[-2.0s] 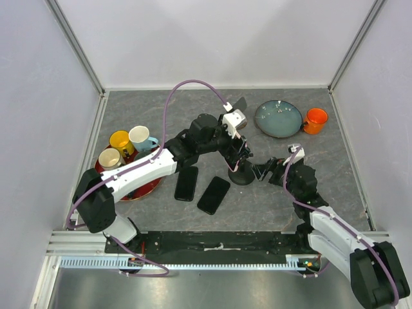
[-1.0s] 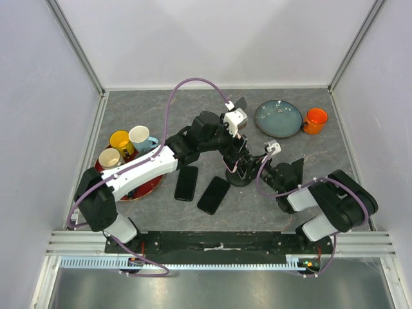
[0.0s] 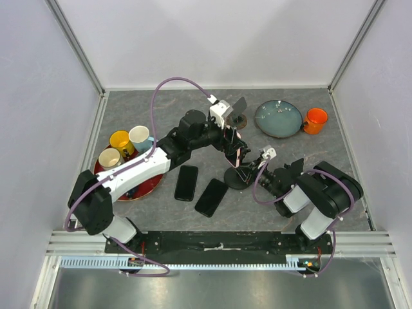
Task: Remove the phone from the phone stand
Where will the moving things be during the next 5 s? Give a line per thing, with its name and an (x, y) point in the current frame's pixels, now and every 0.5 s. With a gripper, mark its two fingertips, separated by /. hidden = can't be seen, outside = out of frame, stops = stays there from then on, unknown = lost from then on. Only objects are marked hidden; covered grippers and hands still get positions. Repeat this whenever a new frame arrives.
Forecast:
phone in pink case: (238, 151) (231, 153) (220, 153) (219, 152) (222, 150) (235, 151) (243, 146) (252, 140) (252, 143) stops
black clamp stand with round base: (237, 167) (241, 167) (240, 166) (239, 165) (240, 164) (242, 163) (245, 160) (248, 157) stops
robot's left gripper: (231, 131)/(244, 142) (225, 136)/(238, 146) (210, 139)/(223, 145) (210, 138)/(221, 145) (219, 135)/(227, 144) (225, 136)/(239, 144) (229, 135)/(248, 143) (229, 130)/(251, 138) (242, 127)/(265, 137) (242, 132)/(262, 142) (242, 131)/(262, 141)
robot's right gripper: (236, 165)/(238, 164) (237, 165)/(241, 163) (236, 164)/(239, 162) (233, 163)/(237, 161) (236, 161)/(240, 159) (240, 161)/(244, 160) (243, 160)/(247, 159) (250, 156)/(253, 156) stops

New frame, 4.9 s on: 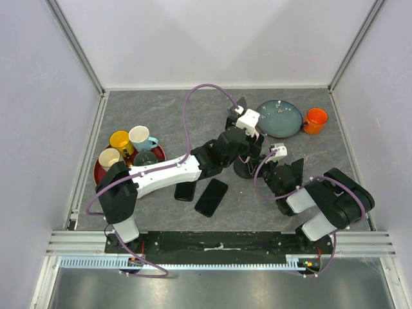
phone in pink case: (252, 145) (245, 145) (245, 145) (241, 144) (226, 145) (217, 144) (217, 149) (218, 151) (218, 153) (219, 152) (228, 150)
black clamp stand with round base: (248, 157) (247, 157) (246, 158) (244, 159) (237, 160) (228, 165) (209, 166) (200, 166) (200, 166) (201, 166) (205, 166)
robot's left gripper: (242, 131)/(262, 141) (239, 130)/(259, 142) (240, 133)/(256, 143) (236, 133)/(251, 144) (220, 132)/(232, 143) (211, 133)/(224, 142) (224, 127)/(224, 127) (214, 121)/(225, 125) (207, 151)/(221, 156) (198, 159)/(211, 165) (207, 162)/(211, 164)
robot's right gripper: (247, 158)/(251, 157) (247, 158)/(250, 158) (246, 158)/(250, 158) (245, 159)/(248, 158) (239, 159)/(242, 158) (244, 160)/(244, 160) (247, 163)/(250, 163) (240, 159)/(253, 157) (242, 162)/(258, 160) (243, 163)/(260, 161) (244, 157)/(261, 156)

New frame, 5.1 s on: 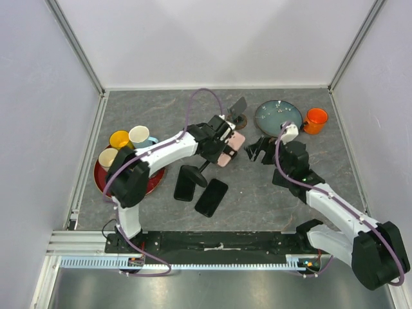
phone in pink case: (230, 149) (250, 137) (255, 142) (257, 145) (256, 145) (252, 143) hidden hidden (267, 154) hidden hidden
black clamp stand with round base: (207, 165) (224, 155) (231, 157) (232, 159) (232, 159) (231, 158) (235, 157) (225, 145) (204, 133) (196, 125) (192, 126)
robot's left gripper: (212, 159)/(216, 161) (231, 148)/(234, 151) (240, 150)/(242, 154) (240, 151)/(242, 154) (241, 151)/(243, 155) (238, 149)/(240, 152) (247, 149)/(249, 153) (232, 136)/(236, 140) (209, 126)/(213, 128) (198, 114)/(202, 117) (195, 117)/(200, 119)
robot's right gripper: (245, 147)/(263, 147) (252, 131)/(267, 134) (256, 135)/(263, 137) (260, 138)/(262, 139) (262, 139)/(264, 140) (257, 134)/(259, 135) (276, 131)/(279, 131) (280, 124)/(282, 124) (263, 148)/(265, 148) (255, 157)/(257, 156) (239, 157)/(248, 154)

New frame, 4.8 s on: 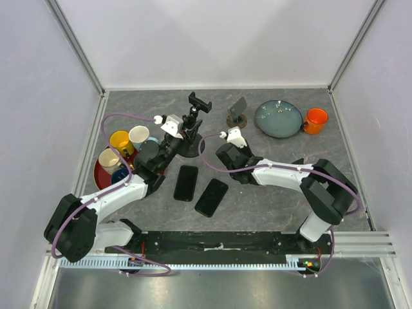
black clamp stand with round base: (192, 126) (192, 126) (196, 129) (205, 132) (212, 137) (214, 141) (211, 140) (208, 140) (202, 134) (192, 126) (184, 119)
robot's left gripper: (197, 116)/(201, 119) (195, 117)/(200, 119) (198, 120)/(202, 122) (213, 122)/(217, 124) (221, 129)/(224, 132) (223, 135)/(226, 138) (219, 133)/(222, 136) (219, 134)/(222, 136) (212, 123)/(223, 133) (181, 108)/(200, 114) (137, 127)/(160, 126)
robot's right gripper: (247, 155)/(251, 153) (231, 163)/(244, 159) (222, 164)/(241, 159) (237, 156)/(258, 153) (227, 138)/(244, 135) (219, 123)/(234, 119) (223, 125)/(235, 120) (222, 126)/(228, 123) (224, 119)/(228, 116) (214, 111)/(219, 108) (188, 104)/(192, 101)

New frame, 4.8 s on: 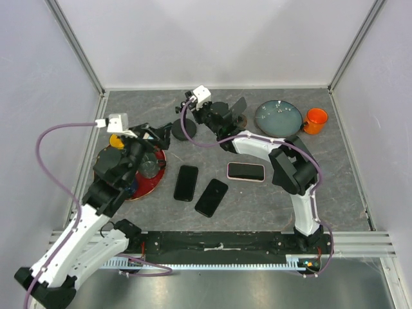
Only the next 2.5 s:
robot's left gripper: (148, 123)/(170, 122) (121, 133)/(146, 131) (117, 135)/(143, 133) (110, 137)/(136, 135) (96, 141)/(123, 138) (96, 143)/(123, 140)
robot's right gripper: (191, 105)/(196, 102) (184, 105)/(188, 102) (180, 101)/(197, 89) (253, 74)/(278, 74) (306, 94)/(334, 104) (326, 106)/(354, 118)

